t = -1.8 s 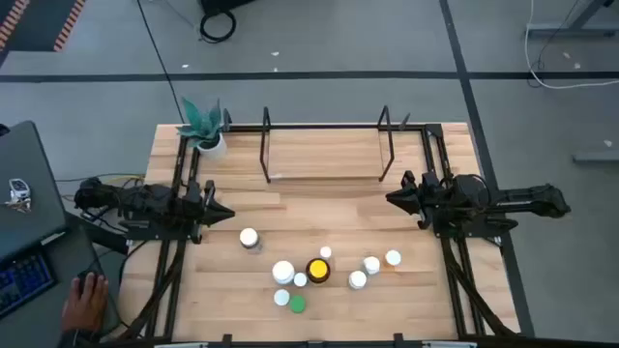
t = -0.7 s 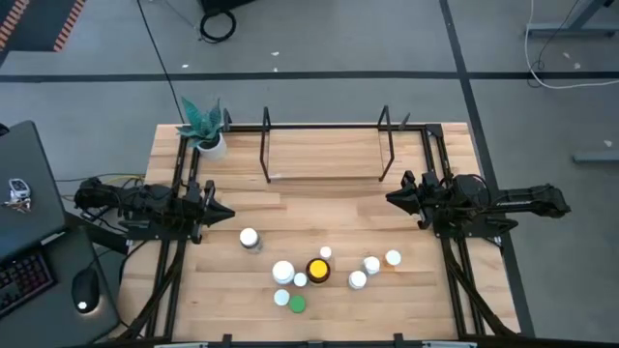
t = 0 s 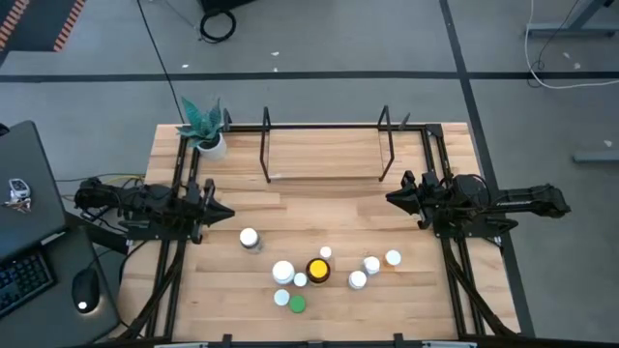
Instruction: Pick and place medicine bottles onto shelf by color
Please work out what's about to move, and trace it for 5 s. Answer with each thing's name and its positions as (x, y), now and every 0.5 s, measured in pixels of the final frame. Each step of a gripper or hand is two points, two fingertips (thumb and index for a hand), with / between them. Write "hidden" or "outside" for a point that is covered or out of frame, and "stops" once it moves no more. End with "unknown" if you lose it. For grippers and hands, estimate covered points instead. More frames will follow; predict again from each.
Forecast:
robot's left gripper: (235, 212)/(234, 214) (224, 201)/(223, 203) (224, 201)/(223, 202) (213, 188)/(213, 189) (211, 162)/(210, 163) (215, 162)/(215, 164) (214, 162)/(213, 165) (208, 161)/(207, 163) (221, 169)/(221, 170) (230, 169)/(230, 171) (237, 170)/(237, 172)
robot's right gripper: (386, 198)/(385, 195) (386, 198)/(385, 195) (386, 198)/(385, 195) (386, 187)/(386, 184) (389, 180)/(389, 178) (394, 176)/(393, 174) (397, 171)/(396, 169) (399, 163)/(398, 162) (400, 162)/(399, 161) stops

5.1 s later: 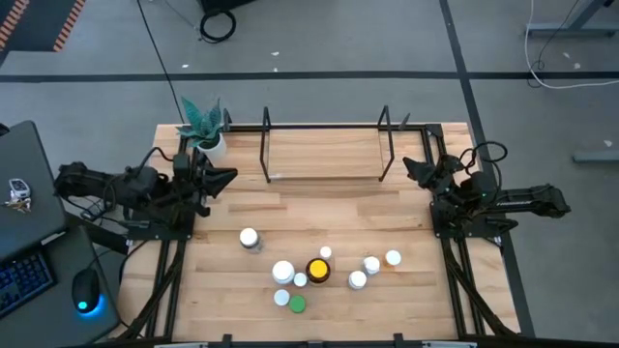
robot's left gripper: (238, 171)/(238, 173) (242, 173)/(242, 174) (251, 201)/(251, 204) (254, 216)/(254, 220) (248, 227)/(248, 231) (250, 216)/(249, 231) (243, 216)/(241, 234) (242, 220)/(239, 237) (241, 224)/(237, 244) (252, 224)/(248, 246) (253, 227)/(249, 247)

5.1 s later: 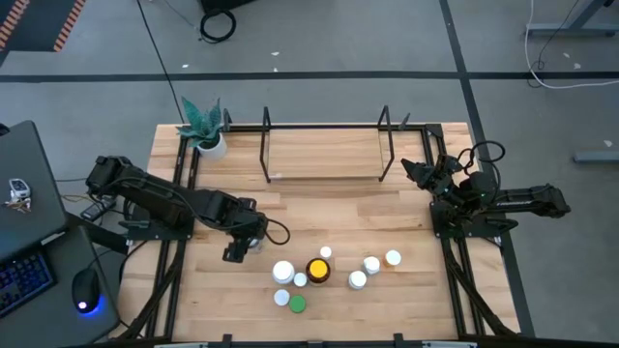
clear medicine bottle with white cap: (252, 241) (254, 239) (271, 218) (291, 187) (297, 163) (293, 159) (291, 157) (291, 159) (287, 162) stops
robot's left gripper: (253, 228)/(249, 247) (253, 229)/(250, 244) (268, 207)/(267, 222) (290, 175)/(289, 189) (291, 144)/(298, 155) (283, 144)/(296, 150) (284, 151)/(298, 155) (283, 152)/(297, 154) (278, 155)/(294, 157) (276, 156)/(296, 159) (274, 152)/(296, 156)

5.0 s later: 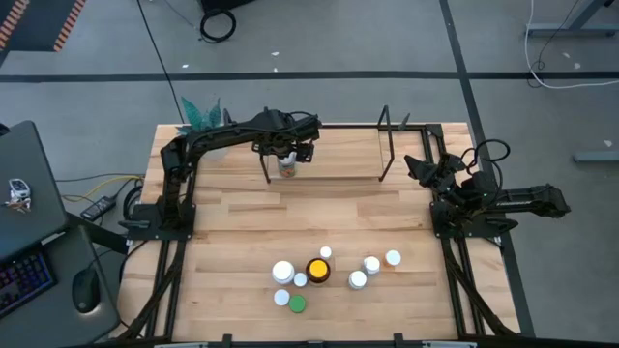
robot's left gripper: (274, 152)/(296, 156) (274, 143)/(295, 151) (275, 139)/(294, 151) (288, 139)/(304, 155) (300, 144)/(303, 166) (301, 148)/(299, 169) (296, 141)/(294, 163) (302, 143)/(305, 165) (307, 176)/(310, 198) (283, 240)/(277, 263) (285, 255)/(278, 281)

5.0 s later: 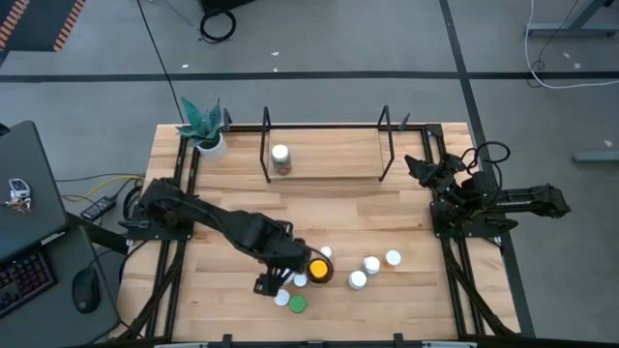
large white medicine bottle: (283, 273) hidden hidden hidden hidden hidden hidden (301, 127) (302, 128) (301, 135) (300, 138)
hand on the left: outside outside outside outside outside outside outside (282, 345)/(273, 324) (285, 343)/(278, 316) stops
robot's left gripper: (285, 254)/(279, 280) (291, 258)/(283, 287) (291, 260)/(283, 287) (290, 261)/(284, 281) (286, 239)/(280, 259) (296, 179)/(304, 195) (305, 129)/(319, 135) (299, 120)/(311, 131) (303, 116)/(304, 134) (301, 125)/(300, 142) (300, 127)/(299, 145)

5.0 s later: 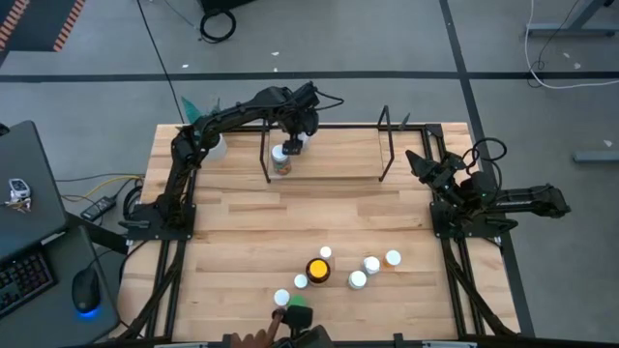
large white medicine bottle: (300, 138) (298, 136) (299, 135) (298, 135) (293, 134) (290, 133) (288, 130) (280, 131) stops
hand on the left: (283, 342)/(280, 312) (281, 341)/(277, 309) (281, 341)/(274, 308) (284, 342)/(275, 308) (279, 342)/(268, 309) (279, 340)/(270, 306) (276, 337)/(264, 304) (273, 341)/(258, 308) (279, 346)/(267, 328) outside outside
robot's left gripper: (300, 127)/(299, 145) (299, 123)/(299, 145) (298, 114)/(301, 136) (303, 105)/(310, 128) (296, 106)/(302, 129) (298, 108)/(304, 129) (292, 100)/(299, 118) (287, 106)/(293, 124) (294, 116)/(300, 133) (310, 168)/(312, 180) (316, 182)/(317, 192)

